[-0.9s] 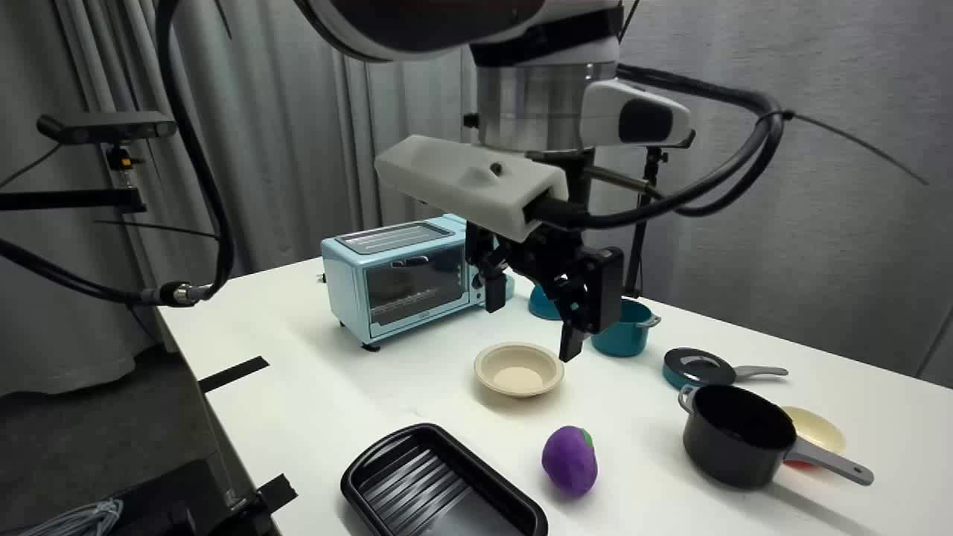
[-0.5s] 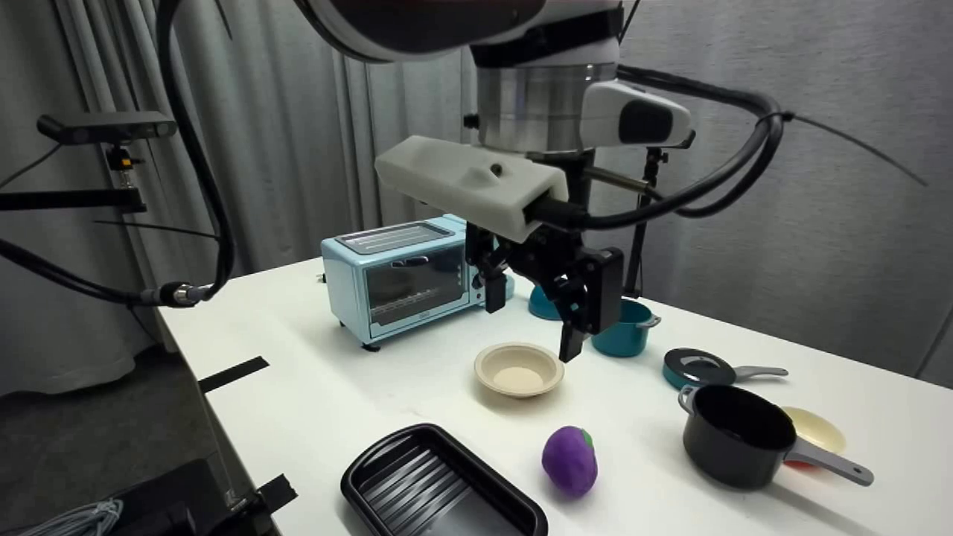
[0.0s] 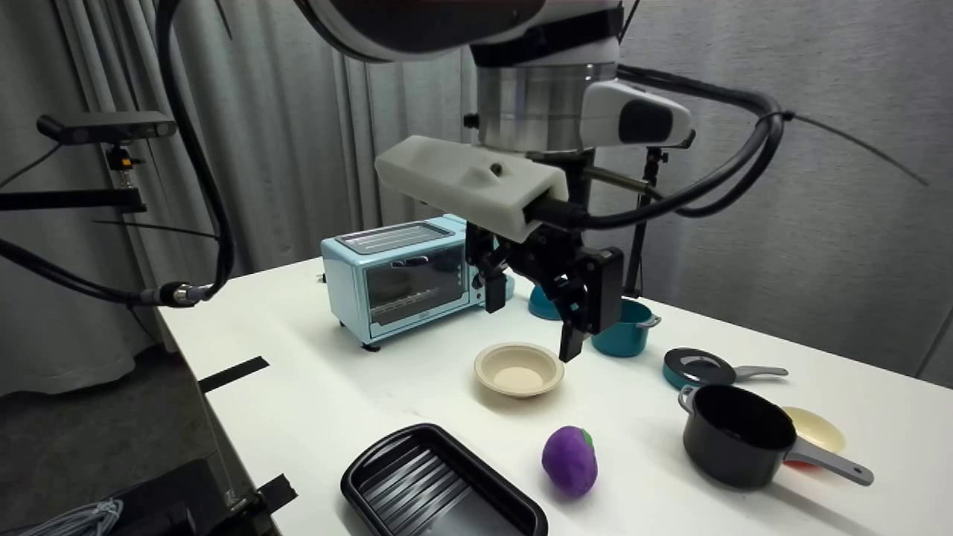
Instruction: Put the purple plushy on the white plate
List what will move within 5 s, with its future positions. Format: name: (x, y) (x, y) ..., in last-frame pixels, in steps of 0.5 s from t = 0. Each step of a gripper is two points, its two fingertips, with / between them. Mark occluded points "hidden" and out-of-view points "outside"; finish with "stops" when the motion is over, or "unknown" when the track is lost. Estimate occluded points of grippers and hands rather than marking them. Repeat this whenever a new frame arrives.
purple eggplant plushy: (569, 460) (569, 460) (569, 460) (569, 460) (565, 449) (549, 396) (521, 341) (510, 348) (512, 357) (517, 361) (523, 363)
gripper: (568, 358)/(499, 314) (565, 357)/(496, 314) (569, 411)/(512, 370) (595, 458)/(540, 420) (580, 485)/(546, 460) (560, 416)/(547, 408) (524, 356)/(522, 355) (517, 367)/(507, 361) (529, 364)/(496, 346) (540, 346)/(501, 327) (542, 332)/(502, 313)

